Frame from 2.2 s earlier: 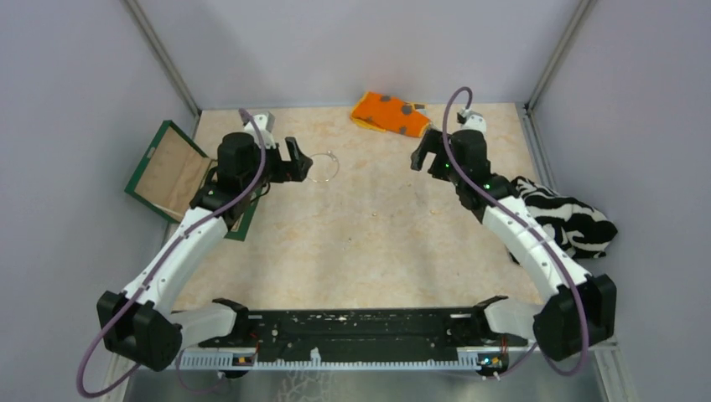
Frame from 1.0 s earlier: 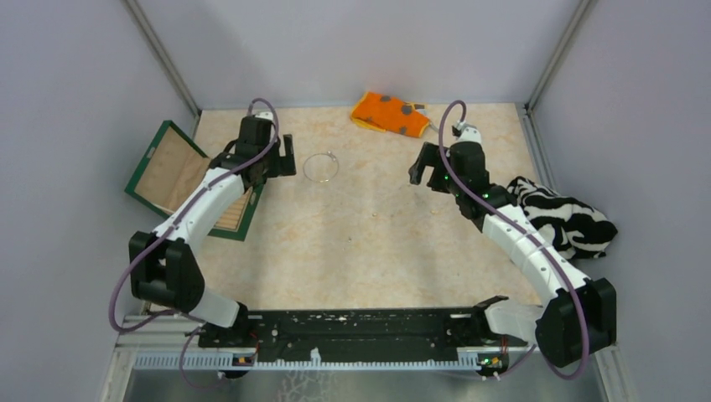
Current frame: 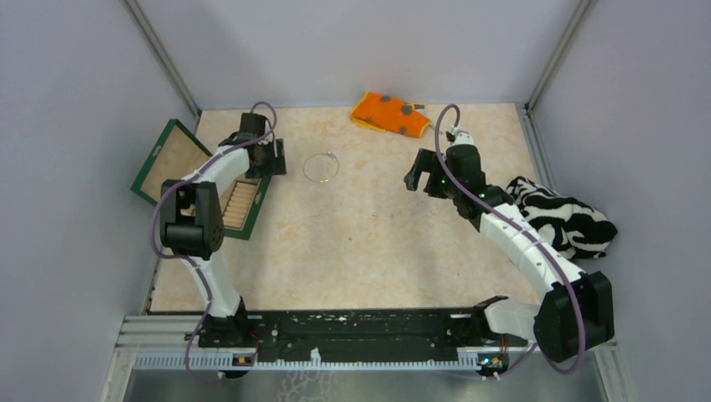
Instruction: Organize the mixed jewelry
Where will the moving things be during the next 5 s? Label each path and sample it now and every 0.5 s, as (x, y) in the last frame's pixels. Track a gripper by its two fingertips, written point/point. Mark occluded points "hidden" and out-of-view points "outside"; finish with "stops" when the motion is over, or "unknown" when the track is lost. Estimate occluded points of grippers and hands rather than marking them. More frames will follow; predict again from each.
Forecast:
green jewelry box: (204, 181) (228, 178) (234, 178) stops
robot's left gripper: (264, 176)/(285, 173) (293, 176)/(313, 177) (295, 166)/(316, 168) (271, 170)/(290, 168) (248, 169)/(266, 162) (257, 156)/(281, 151) (325, 207)/(351, 218) (335, 236)/(357, 246) (341, 238)/(353, 243) (348, 232)/(354, 235) (349, 236)/(352, 237)

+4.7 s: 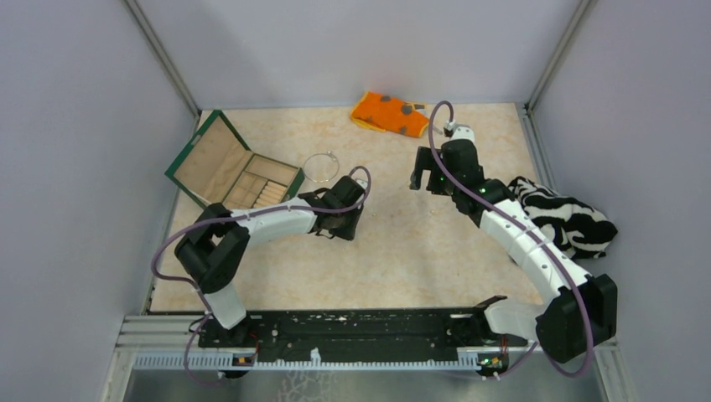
robot's left gripper: (348, 234)/(353, 236) (349, 236)/(352, 237) (351, 236)/(351, 236) (353, 213)/(353, 213) (315, 187)/(315, 187) (272, 173)/(272, 173) (248, 186)/(248, 186) (240, 187)/(240, 187) (236, 186)/(244, 182) (332, 192)/(349, 193) (377, 191)/(393, 195)
robot's right gripper: (412, 177)/(445, 180) (411, 178)/(444, 181) (411, 177)/(444, 181) (411, 178)/(444, 181) (411, 178)/(444, 181) (408, 181)/(441, 184) (404, 184)/(435, 186) (402, 187)/(432, 190) (402, 189)/(433, 191) (416, 186)/(449, 190) (452, 182)/(483, 195)

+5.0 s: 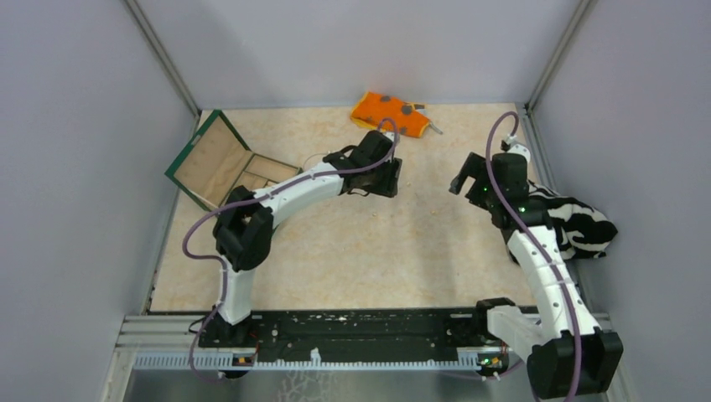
robot's left gripper: (381, 189)/(396, 193) (399, 186)/(411, 189) (398, 185)/(409, 188) (403, 183)/(410, 185) (407, 181)/(411, 182) (407, 181)/(411, 182) (406, 184)/(413, 186) (414, 186)/(424, 188) (415, 194)/(421, 195) stops
robot's right gripper: (453, 182)/(484, 196) (452, 190)/(482, 203) (453, 188)/(483, 202) (452, 193)/(482, 207) stops

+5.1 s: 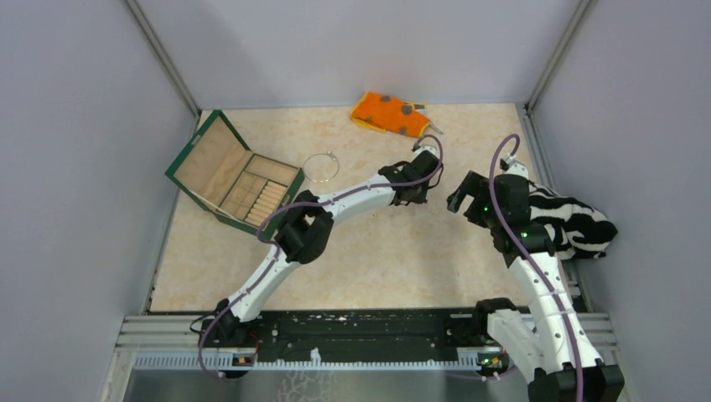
robot's left gripper: (416, 195)/(419, 196) (416, 195)/(419, 196) (417, 193)/(421, 194) (418, 193)/(421, 193) (418, 193)/(421, 194) (417, 193)/(418, 193) (417, 194)/(417, 194) (405, 184)/(405, 184) (358, 180)/(358, 180) (377, 183)/(377, 183) (410, 185)/(421, 189)

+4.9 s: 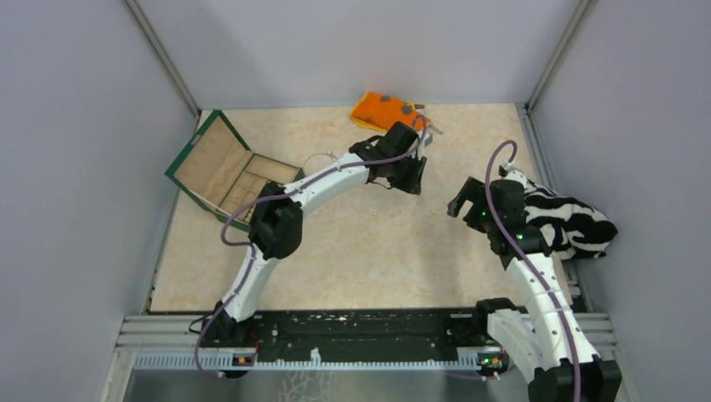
tiny shiny stud earring: hidden hidden hidden hidden (420, 192) (412, 182) (372, 178) (355, 180) (352, 173) hidden hidden
robot's left gripper: (413, 189)/(419, 192) (409, 188)/(418, 191) (415, 187)/(421, 189) (418, 190)/(422, 191) (420, 190)/(420, 190) (416, 175)/(416, 175) (365, 172)/(365, 172) (354, 176)/(354, 176) (351, 175)/(351, 175) (293, 161)/(293, 161) (244, 191)/(244, 191)

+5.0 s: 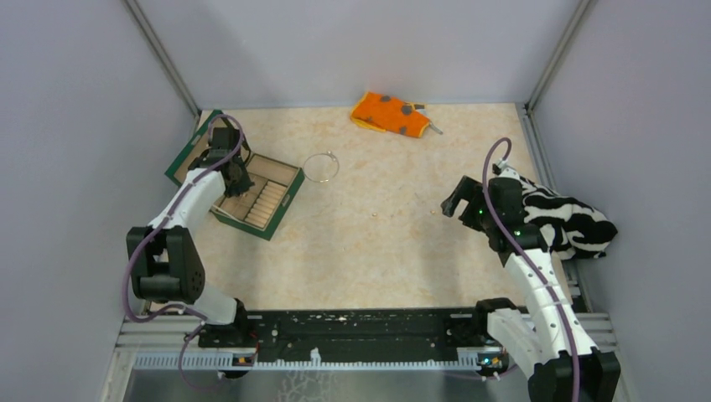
robot's left gripper: (243, 191)/(243, 191) (237, 190)/(237, 190) (231, 194)/(239, 190) (298, 175)/(312, 175) (359, 210)/(373, 214) (374, 204)/(382, 206) (374, 209)/(378, 210) (375, 210)/(378, 211) (379, 212)/(385, 214) (370, 211)/(378, 214) (371, 210)/(378, 213)

